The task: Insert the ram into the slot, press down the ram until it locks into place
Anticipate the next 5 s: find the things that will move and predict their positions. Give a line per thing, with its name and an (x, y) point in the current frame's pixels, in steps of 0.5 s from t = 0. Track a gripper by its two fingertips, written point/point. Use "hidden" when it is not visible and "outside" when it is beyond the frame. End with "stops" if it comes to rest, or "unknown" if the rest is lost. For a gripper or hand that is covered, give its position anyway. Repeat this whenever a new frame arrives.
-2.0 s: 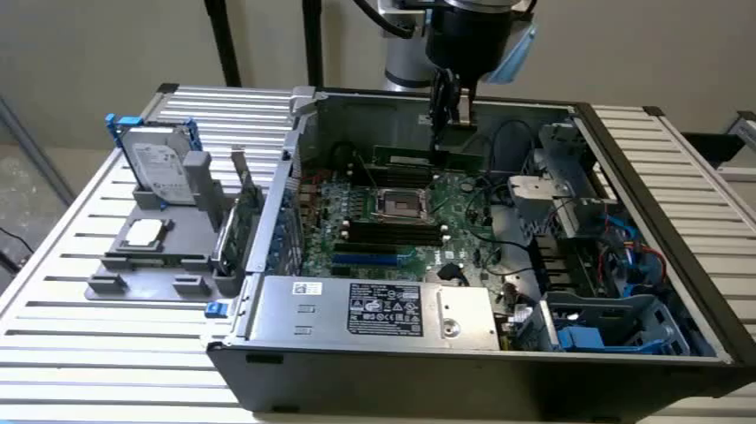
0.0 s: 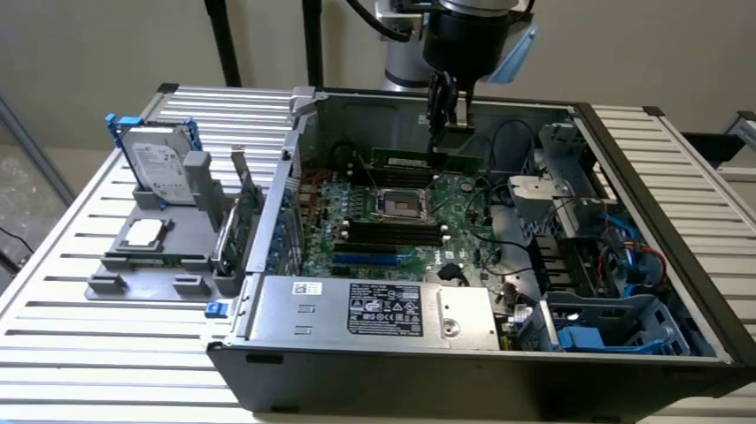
green RAM stick: (426, 161) (417, 167) (407, 173) (404, 178) (402, 182) (402, 187) (401, 193) (400, 198) (399, 203) (399, 208) (399, 211)
robot gripper: (430, 159)/(431, 154) (421, 165)/(422, 160) (412, 171)/(413, 166) (408, 176)/(409, 171) (406, 180)/(407, 175) (405, 185)/(407, 180) (404, 191)/(406, 186) (404, 196)/(405, 191) (403, 200)/(404, 196) (402, 205)/(403, 201) (401, 209)/(403, 204)

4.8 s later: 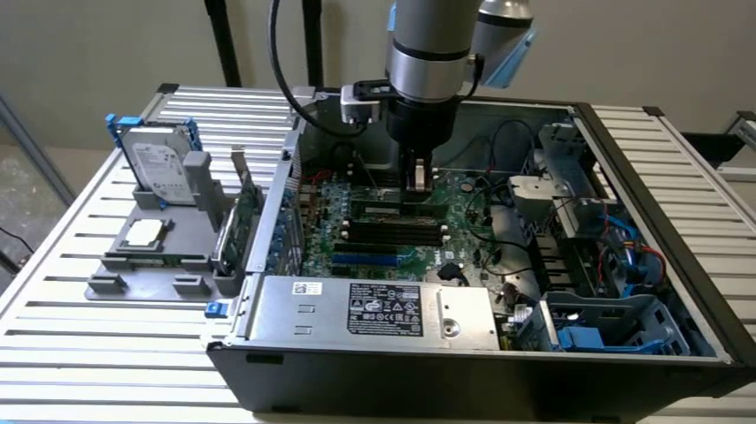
green RAM stick: (399, 211) (399, 212) (398, 213) (398, 215) (398, 216) (398, 220) (397, 223) stops
robot gripper: (402, 208)/(403, 204) (401, 210)/(402, 205) (401, 211)/(402, 206) (400, 213)/(402, 208) (400, 214)/(402, 209) (400, 217)/(401, 213) (399, 220)/(400, 216) stops

